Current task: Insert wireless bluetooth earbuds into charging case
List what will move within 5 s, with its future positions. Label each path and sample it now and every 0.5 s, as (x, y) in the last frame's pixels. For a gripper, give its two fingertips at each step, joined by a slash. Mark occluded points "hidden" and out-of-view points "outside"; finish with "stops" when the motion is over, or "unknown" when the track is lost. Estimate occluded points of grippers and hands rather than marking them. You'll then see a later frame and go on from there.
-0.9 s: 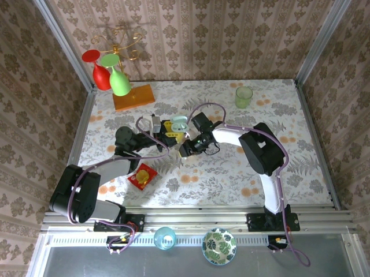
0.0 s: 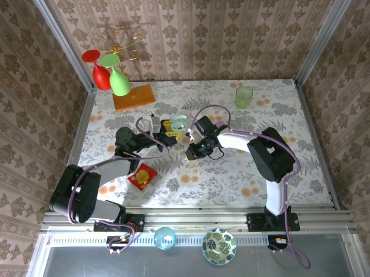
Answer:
small wireless earbud: (187, 159) hidden (183, 118) hidden hidden hidden hidden hidden (180, 126) (179, 127) hidden
robot's right gripper: (187, 156)/(188, 155) (198, 135)/(200, 135) (194, 116)/(196, 115) (178, 118)/(180, 117) (174, 119)/(176, 118) (172, 118)/(174, 117) (171, 119)/(174, 118) (173, 119)/(179, 116) (181, 108)/(190, 106) (175, 111)/(185, 108) (180, 119)/(191, 116)

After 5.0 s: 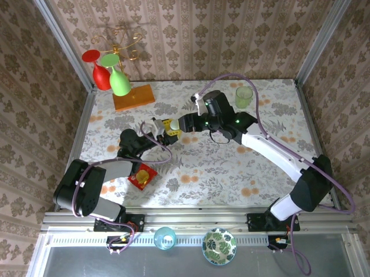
mint green charging case: (176, 125) (175, 122) (178, 122) (178, 122) (196, 126) (202, 139) (206, 146) stops
robot's left gripper: (178, 123)/(182, 129) (177, 121)/(180, 127) (180, 120)/(183, 127) (177, 116)/(185, 131) (177, 125)/(188, 144) (181, 138)/(190, 157) (178, 136)/(189, 154) (137, 122)/(157, 130) (113, 133)/(134, 135) (112, 130)/(132, 130) (112, 130)/(132, 130)
robot's right gripper: (180, 119)/(191, 116) (184, 115)/(190, 120) (180, 115)/(180, 118) (181, 115)/(181, 117) (198, 119)/(199, 122) (207, 137)/(209, 139) (210, 135)/(221, 142) (236, 119)/(257, 122) (253, 130)/(274, 131) (250, 127)/(270, 128) (250, 126)/(270, 127)

